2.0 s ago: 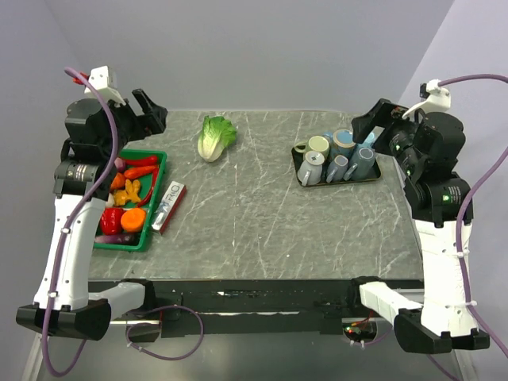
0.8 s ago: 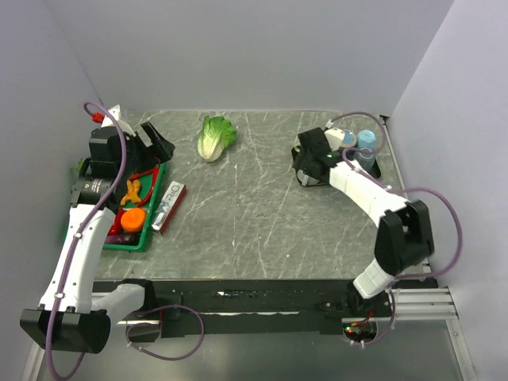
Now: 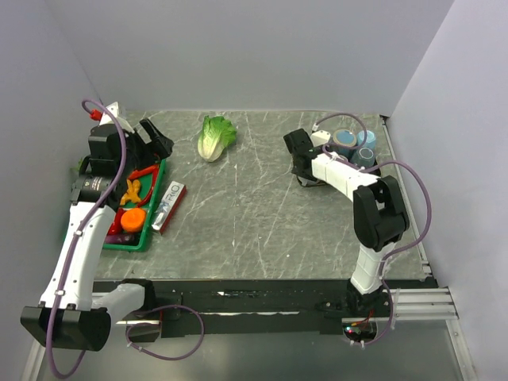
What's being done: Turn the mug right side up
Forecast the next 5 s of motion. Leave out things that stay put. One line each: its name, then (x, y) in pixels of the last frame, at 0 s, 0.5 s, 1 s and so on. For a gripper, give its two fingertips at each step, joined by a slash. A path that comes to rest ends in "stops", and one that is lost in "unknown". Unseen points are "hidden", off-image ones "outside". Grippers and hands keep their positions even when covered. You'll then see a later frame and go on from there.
white footed mug: (310, 168) (310, 168) (310, 168) (307, 166) (287, 150) (261, 140) (247, 134) stops
robot's left gripper: (146, 153)/(171, 142) (148, 154)/(172, 142) (147, 155)/(170, 142) (144, 164)/(167, 148) (168, 161)/(186, 149) (222, 171)/(225, 162) (242, 166)/(242, 160) (248, 161)/(247, 155) (250, 162)/(248, 156) (251, 159)/(251, 157) (247, 153)/(248, 153)
robot's right gripper: (304, 172)/(314, 175) (304, 172)/(313, 175) (309, 174)/(309, 174) (308, 169)/(310, 170) (292, 156)/(294, 157) (266, 147)/(267, 148) (254, 144)/(254, 145) (252, 149)/(253, 150) (252, 151)/(253, 152) (252, 151)/(253, 152) (245, 158)/(255, 166)

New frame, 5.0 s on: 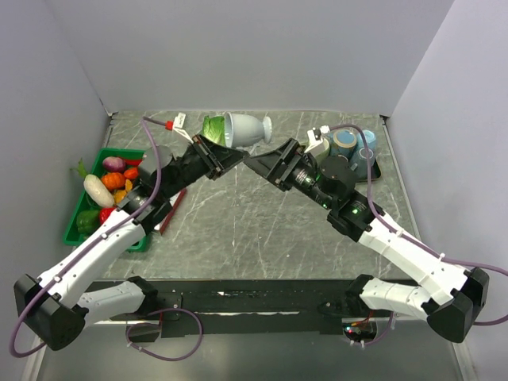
white footed mug: (247, 131) (222, 135) hidden hidden hidden (193, 171) stops
robot's left gripper: (246, 153)/(247, 152) (220, 161)/(222, 160) (201, 176)/(203, 176) (194, 186)/(196, 185) (186, 184)/(207, 181) (179, 166)/(205, 159) (194, 150)/(219, 142) (204, 154)/(226, 146) stops
robot's right gripper: (245, 159)/(257, 168) (277, 172)/(297, 184) (296, 178)/(318, 191) (297, 184)/(319, 198) (299, 187)/(321, 202) (318, 175)/(343, 189) (327, 161)/(349, 171) (325, 167)/(341, 174) (332, 170)/(340, 174) (334, 172)/(336, 174) (330, 165)/(332, 167)

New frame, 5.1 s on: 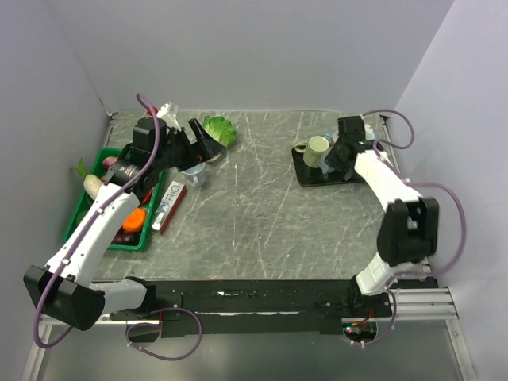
grey-blue printed mug: (330, 162) (302, 148) (273, 134) (255, 128) (249, 125) (237, 124) (228, 140) (225, 160) hidden hidden hidden
robot's left gripper: (203, 157)/(224, 148) (230, 156)/(242, 148) (251, 152)/(256, 153) (250, 147)/(253, 149) (249, 146)/(250, 146) (239, 145)/(240, 145) (224, 150)/(226, 150) (224, 171)/(225, 171) (223, 175)/(224, 175) (219, 183)/(220, 183) (208, 185)/(233, 185)
robot's right gripper: (329, 163)/(332, 164) (313, 139)/(315, 140) (275, 140)/(276, 140) (259, 142)/(259, 143) (251, 142)/(252, 143) (245, 149)/(253, 153) (271, 164)/(291, 173) (291, 169)/(314, 180) (298, 168)/(320, 181) (299, 169)/(320, 183) (303, 173)/(325, 187)

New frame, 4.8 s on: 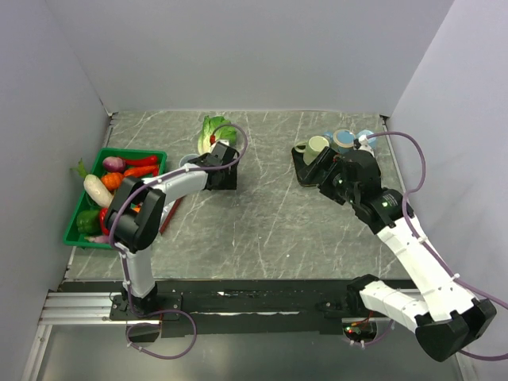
dark teal faceted mug: hidden hidden (360, 164) (360, 164) (360, 164) (360, 164) (360, 163) (360, 163) (344, 156) (315, 146) (288, 135)
robot's left gripper: (209, 185)/(230, 186) (210, 166)/(236, 164) (206, 155)/(232, 154) (208, 156)/(233, 157) (206, 156)/(231, 157) (205, 157)/(230, 159) (205, 158)/(230, 160) (206, 158)/(231, 159) (206, 158)/(231, 158) (220, 157)/(242, 154) (246, 166)/(258, 158)
robot's right gripper: (301, 172)/(322, 186) (318, 166)/(341, 181) (342, 165)/(367, 178) (345, 167)/(367, 179) (347, 168)/(361, 176) (351, 167)/(361, 174) (353, 170)/(355, 172) (353, 169)/(356, 171) (353, 157)/(356, 160) (304, 156)/(306, 158) (274, 147)/(275, 148)

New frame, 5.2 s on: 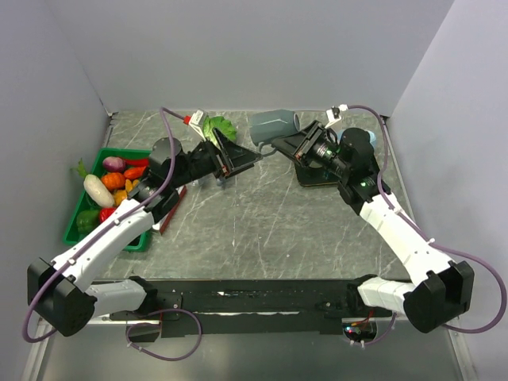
dark teal faceted mug: (274, 129) (270, 130) (272, 132) (266, 138) (252, 150) (251, 162) hidden hidden hidden hidden (246, 162)
robot's left gripper: (252, 164)/(261, 156) (259, 157)/(264, 150) (264, 152)/(264, 152) (257, 153)/(259, 152) (240, 168)/(242, 168) (241, 171)/(243, 171) (237, 173)/(239, 173) (237, 175)/(239, 175) (235, 171)/(245, 174) (232, 169)/(253, 175) (228, 157)/(256, 161)
robot's right gripper: (271, 141)/(272, 143) (265, 148)/(266, 149) (268, 147)/(269, 148) (270, 152)/(277, 163) (292, 173)/(310, 187) (308, 177)/(328, 193) (307, 179)/(326, 195) (306, 179)/(325, 196) (306, 182)/(325, 198) (312, 175)/(332, 193) (319, 144)/(338, 163)

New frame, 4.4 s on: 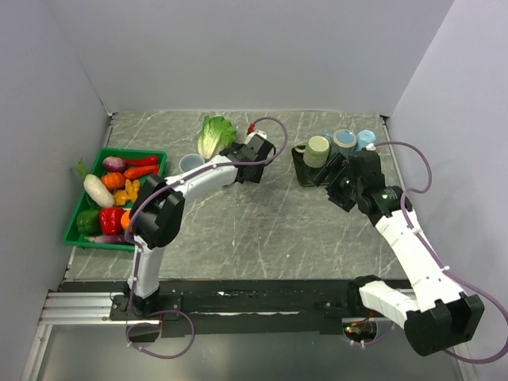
robot's left gripper: (232, 170)/(251, 175) (228, 157)/(256, 162) (229, 158)/(257, 163) (222, 161)/(250, 165) (217, 160)/(244, 162) (212, 160)/(239, 161) (211, 166)/(237, 166) (211, 164)/(237, 164) (209, 163)/(235, 162) stops
robot's right gripper: (310, 179)/(329, 196) (319, 149)/(339, 167) (310, 142)/(320, 165) (304, 137)/(308, 160) (308, 136)/(309, 154) (311, 143)/(311, 161) (323, 153)/(323, 171) (318, 146)/(324, 164) (309, 142)/(316, 159) (312, 146)/(316, 163) (309, 142)/(314, 159)

